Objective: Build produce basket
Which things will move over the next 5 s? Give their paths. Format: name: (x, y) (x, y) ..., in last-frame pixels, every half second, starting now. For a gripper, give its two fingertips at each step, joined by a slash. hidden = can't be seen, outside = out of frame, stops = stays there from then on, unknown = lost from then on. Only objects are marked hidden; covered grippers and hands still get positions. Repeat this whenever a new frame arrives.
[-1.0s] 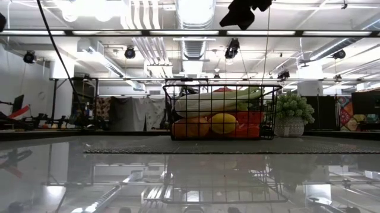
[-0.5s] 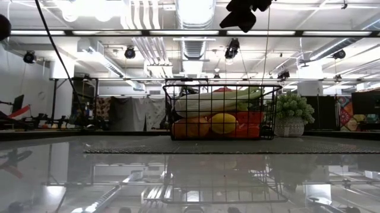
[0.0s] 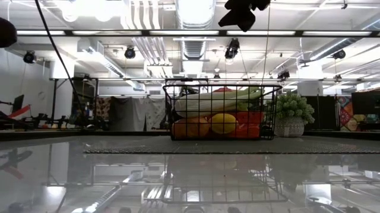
round green fruit: hidden hidden (55, 27) (118, 7) (161, 0) (183, 0) (193, 0) (192, 0) (210, 40) (243, 82) (252, 108)
robot's right gripper: (225, 9)/(220, 23) (224, 9)/(220, 23) (223, 9)/(218, 23) (208, 0)/(202, 11) outside outside outside outside (210, 36)/(213, 39) (247, 74)/(256, 73) (242, 62)/(252, 62)

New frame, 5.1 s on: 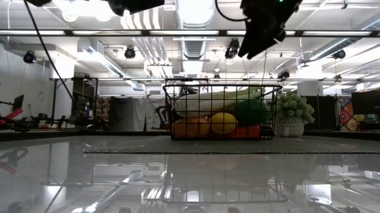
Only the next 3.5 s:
robot's left gripper: (164, 0)/outside outside (95, 16)/outside (92, 25)/(59, 11) (94, 32)/(62, 21) (95, 39)/(63, 30) (96, 43)/(63, 36) (97, 45)/(63, 39)
robot's right gripper: (240, 57)/(249, 58) (253, 19)/(248, 24) (275, 18)/(272, 21) (296, 12)/(294, 14) outside/(301, 10) stops

